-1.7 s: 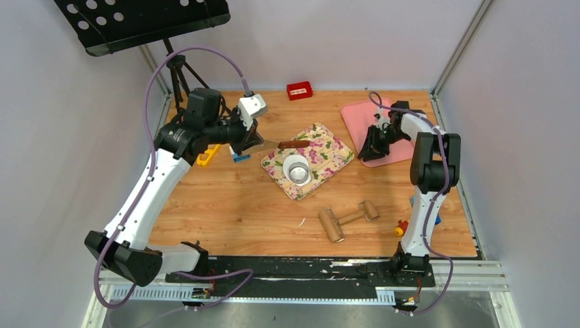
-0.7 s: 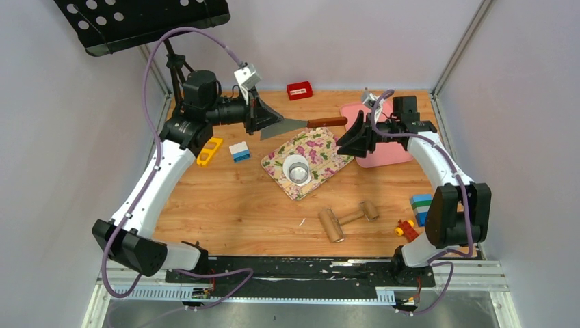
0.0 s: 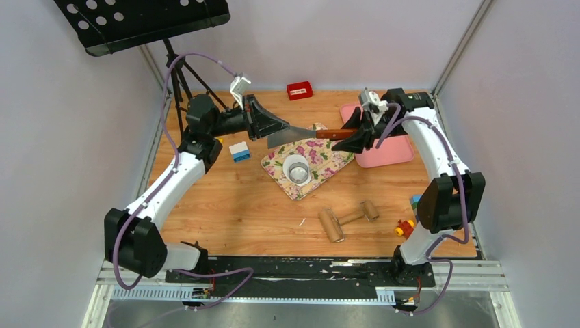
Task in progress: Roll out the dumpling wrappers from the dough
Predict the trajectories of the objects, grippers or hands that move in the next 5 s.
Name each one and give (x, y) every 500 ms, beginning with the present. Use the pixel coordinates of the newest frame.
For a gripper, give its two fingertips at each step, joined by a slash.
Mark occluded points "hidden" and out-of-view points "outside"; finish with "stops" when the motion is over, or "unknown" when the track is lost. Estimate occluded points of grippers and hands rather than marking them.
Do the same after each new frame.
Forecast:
metal scraper with wooden handle: (310, 135) (301, 143) (292, 151) (291, 162) (292, 166) (291, 149) (293, 147) (297, 154) (301, 160) (304, 157) (310, 153)
robot's left gripper: (288, 124)/(288, 124) (284, 120)/(286, 127) (287, 112)/(293, 134) (297, 157)/(298, 172) (296, 170)/(296, 170) (291, 144)/(291, 144) (296, 154)/(296, 154) (302, 165)/(302, 165) (302, 169)/(302, 169) (302, 168)/(302, 168) (283, 138)/(292, 156)
robot's right gripper: (331, 149)/(329, 141) (328, 141)/(327, 138) (320, 156)/(319, 154) (317, 170)/(316, 168) (318, 167)/(316, 161) (324, 151)/(330, 125) (318, 157)/(321, 134) (309, 154)/(308, 139) (308, 157)/(307, 150) (309, 156)/(308, 153) (315, 144)/(316, 141)

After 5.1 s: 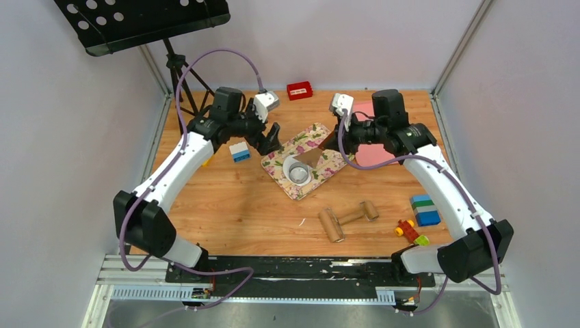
robot's left gripper: (268, 130)/(282, 147) (248, 144)/(266, 158) (256, 144)/(271, 157) (260, 149)/(271, 159) (263, 151)/(271, 158) (267, 156)/(269, 157) (269, 157)/(269, 157) stops
robot's right gripper: (323, 145)/(324, 142) (330, 162)/(330, 158) (327, 164)/(327, 160) (319, 169)/(319, 165) (317, 170)/(316, 167) (317, 168)/(317, 165) (318, 167)/(318, 163) (316, 163)/(316, 159) (311, 156)/(311, 152) (304, 153)/(304, 150) (295, 147)/(295, 143)

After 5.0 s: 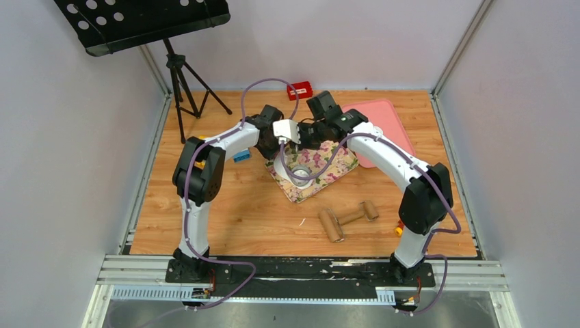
robot's right gripper: (296, 147)/(295, 143) (300, 140)/(299, 137) (333, 157)/(334, 153) (324, 173)/(324, 170) (323, 169)/(323, 165) (322, 162)/(322, 158) (317, 174)/(317, 171) (310, 177)/(310, 173) (310, 181)/(309, 177) (305, 188)/(305, 185) (291, 184)/(290, 181)

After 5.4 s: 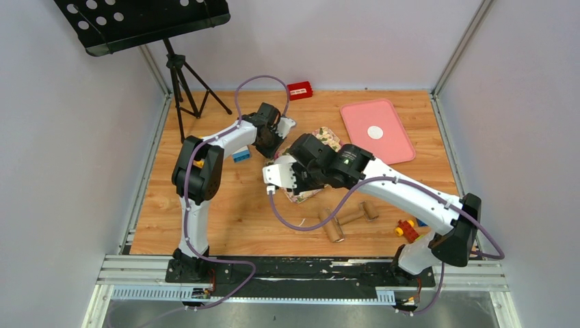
robot's right gripper: (304, 180)/(304, 176) (311, 185)/(311, 181) (304, 184)/(303, 180) (299, 186)/(298, 182) (286, 187)/(285, 183) (277, 174)/(277, 170) (273, 166)/(273, 162) (295, 177)/(294, 173) (290, 193)/(290, 190) (277, 185)/(277, 181) (275, 178)/(274, 174)

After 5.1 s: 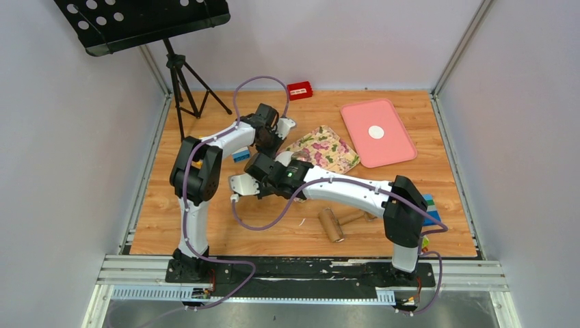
white dough sheet trimming: (286, 159) (293, 143) hidden hidden hidden hidden hidden hidden hidden hidden hidden
robot's left gripper: (274, 158)/(274, 159) (274, 159)/(274, 159) (274, 159)/(274, 159) (274, 159)/(274, 159) (274, 158)/(274, 158) (275, 158)/(275, 158) (277, 156)/(277, 156) (278, 155)/(278, 155) (278, 155)/(278, 155) (278, 155)/(278, 155) (277, 147)/(277, 147)
robot's right gripper: (275, 177)/(275, 173) (283, 162)/(283, 158) (296, 154)/(296, 151) (310, 142)/(310, 139) (288, 155)/(288, 152) (285, 163)/(285, 159) (290, 165)/(289, 161) (294, 167)/(293, 164) (298, 160)/(297, 156) (302, 149)/(302, 145) (309, 144)/(310, 141)

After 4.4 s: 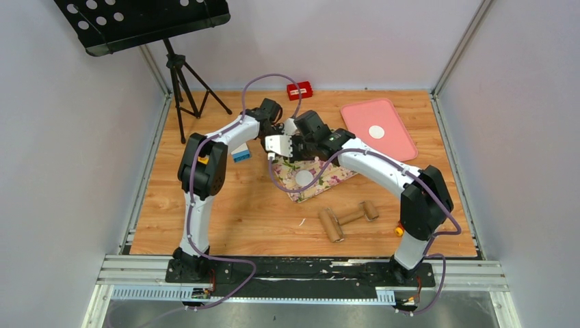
round dough wrapper: (304, 178) (299, 174) (296, 171) (295, 170) stops
robot's left gripper: (278, 156)/(278, 156) (277, 150)/(277, 150) (273, 139)/(276, 143) (263, 119)/(275, 138) (255, 141)/(269, 156) (262, 147)/(276, 155) (266, 151)/(272, 154) (268, 147)/(272, 149) stops
robot's right gripper: (298, 152)/(297, 148) (308, 144)/(309, 141) (318, 139)/(319, 135) (341, 127)/(343, 126) (334, 133)/(336, 133) (342, 136)/(344, 136) (341, 136)/(343, 136) (341, 139)/(343, 140) (337, 141)/(338, 143) stops

